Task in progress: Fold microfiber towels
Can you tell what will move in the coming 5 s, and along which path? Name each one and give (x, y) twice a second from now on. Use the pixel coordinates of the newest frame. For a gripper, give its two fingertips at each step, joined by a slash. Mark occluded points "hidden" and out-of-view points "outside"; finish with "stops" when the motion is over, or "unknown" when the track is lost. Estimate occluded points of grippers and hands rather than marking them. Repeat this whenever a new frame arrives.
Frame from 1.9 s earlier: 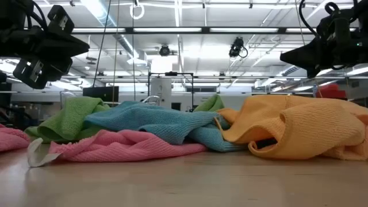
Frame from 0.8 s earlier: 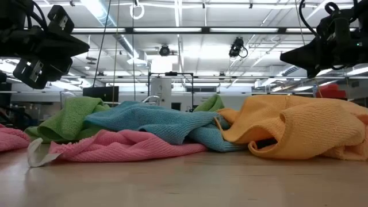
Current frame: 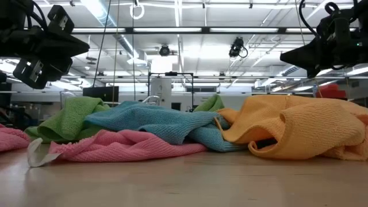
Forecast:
robot's left gripper: (87, 49)/(88, 47) (90, 33)/(90, 30) (90, 33)/(90, 30) (90, 38)/(90, 35) (92, 25)/(91, 23) (100, 34)/(99, 33) (96, 57)/(95, 55) (117, 62)/(117, 59) (108, 89)/(99, 86) (103, 110)/(81, 119) (106, 108)/(86, 122)
robot's right gripper: (281, 58)/(280, 60) (280, 59)/(280, 60) (280, 56)/(280, 57) (280, 52)/(280, 54) (279, 70)/(279, 72) (276, 61)/(276, 62) (276, 55)/(275, 56) (276, 62)/(276, 63) (277, 69)/(276, 70) stops

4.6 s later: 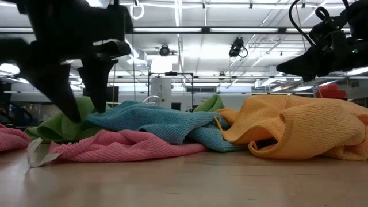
blue microfiber towel: (168, 125) (169, 125) (169, 125) (170, 124) (170, 122) (170, 120) (170, 118) (170, 116) (166, 116) (165, 116) (172, 119)
robot's left gripper: (101, 114)/(77, 124) (105, 108)/(86, 122) (102, 109)/(92, 116) (103, 118)/(87, 130) (101, 121)/(97, 125) (119, 58)/(119, 59) (118, 55)/(117, 55) (92, 89)/(91, 90) (63, 91)/(62, 91) (92, 91)/(90, 91) (108, 136)/(106, 137)
robot's right gripper: (277, 69)/(276, 70) (277, 70)/(276, 71) (277, 70)/(276, 71) (277, 70)/(276, 71) (277, 70)/(276, 71) (277, 66)/(276, 67) (268, 68)/(267, 70) (245, 67)/(242, 69) (215, 74)/(208, 77) (224, 69)/(212, 72) (241, 98)/(226, 95)

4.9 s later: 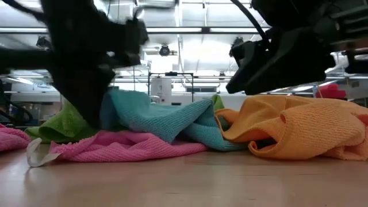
blue microfiber towel: (171, 119) (175, 120) (178, 117) (180, 112) (190, 99) (201, 85) (205, 71) (207, 57) (209, 44) (197, 63) (195, 71)
green microfiber towel: (83, 121) (98, 118) (103, 119) stops
pink towel with white tag: (121, 146) (122, 144) (122, 143) (122, 143) (126, 142) (131, 142) stops
robot's left gripper: (101, 130)/(99, 130) (124, 125)/(122, 125) (130, 87)/(128, 87) (142, 68)/(142, 68) (157, 38)/(157, 38) (172, 6)/(172, 6) outside outside outside outside outside
robot's right gripper: (243, 93)/(227, 91) (237, 72)/(227, 73) (224, 69)/(217, 72) (233, 47)/(227, 53) (231, 45)/(224, 51) (234, 47)/(225, 53) (249, 53)/(242, 55) (242, 56)/(237, 58) (239, 47)/(235, 50) (247, 58)/(244, 61) (250, 55)/(245, 60)

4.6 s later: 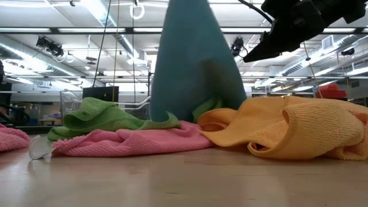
blue microfiber towel: (194, 68) (195, 71) (196, 75) (195, 79) (187, 88) (178, 97) (170, 104) (166, 104) (171, 103) (176, 104) (183, 114)
robot's left gripper: outside outside (163, 19)/(162, 19) (205, 2)/(205, 1) (187, 21)/(187, 21) (155, 33)/(154, 32) (124, 68)/(122, 67) (106, 69)/(104, 68) (106, 65)/(106, 65) (112, 60)/(110, 59) (137, 48)/(132, 45)
robot's right gripper: (247, 58)/(244, 61) (248, 57)/(243, 62) (238, 56)/(232, 62) (238, 49)/(236, 54) (225, 81)/(224, 80) (232, 68)/(231, 68) (224, 86)/(220, 86) (209, 94)/(205, 96) (229, 89)/(223, 92) (286, 89)/(280, 93) (214, 70)/(211, 72)

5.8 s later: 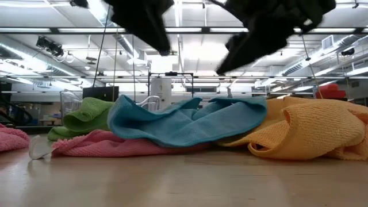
blue microfiber towel: (187, 121) (187, 121) (187, 121) (187, 121) (187, 121) (188, 121) (191, 120) (193, 117) stops
robot's left gripper: (172, 52)/(167, 52) (197, 68)/(196, 68) (204, 92)/(205, 93) (199, 101)/(200, 103) (211, 95)/(209, 100) (211, 99)/(210, 104) (225, 87)/(225, 88) (237, 71)/(237, 71) (239, 66)/(239, 67) (241, 63)/(241, 63) (242, 62)/(242, 63)
robot's right gripper: (226, 67)/(217, 73) (285, 92)/(270, 91) (270, 86)/(260, 83) (252, 78)/(245, 76) (253, 80)/(246, 77) (253, 77)/(247, 74) (248, 73)/(243, 70) (243, 66)/(242, 64) (244, 70)/(246, 69) (243, 69)/(247, 67) (247, 71)/(248, 70)

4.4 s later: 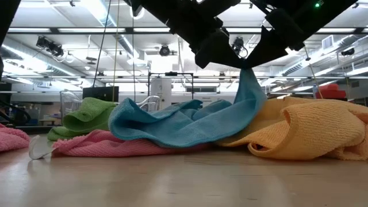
blue microfiber towel: (193, 117) (195, 116) (197, 115) (204, 115) (206, 114) (205, 111) (205, 109) (209, 93) (217, 68) (218, 67) (210, 102)
green microfiber towel: hidden hidden hidden hidden hidden hidden hidden hidden hidden (264, 93) (255, 109)
robot's left gripper: (241, 63)/(241, 63) (242, 62)/(242, 63) (235, 70)/(236, 75) (225, 86)/(223, 93) (213, 98)/(210, 106) (209, 104)/(209, 105) (217, 70)/(217, 71) (214, 52)/(214, 52) (221, 5)/(221, 6) (216, 13)/(216, 13) (197, 72)/(197, 73)
robot's right gripper: (243, 69)/(247, 67) (246, 71)/(248, 70) (257, 72)/(257, 71) (280, 69)/(278, 68) (280, 69)/(278, 68) (279, 68)/(277, 67) (275, 48)/(271, 47) (289, 26)/(280, 29) (293, 26)/(284, 30) (299, 29)/(290, 31) (298, 28)/(290, 31)

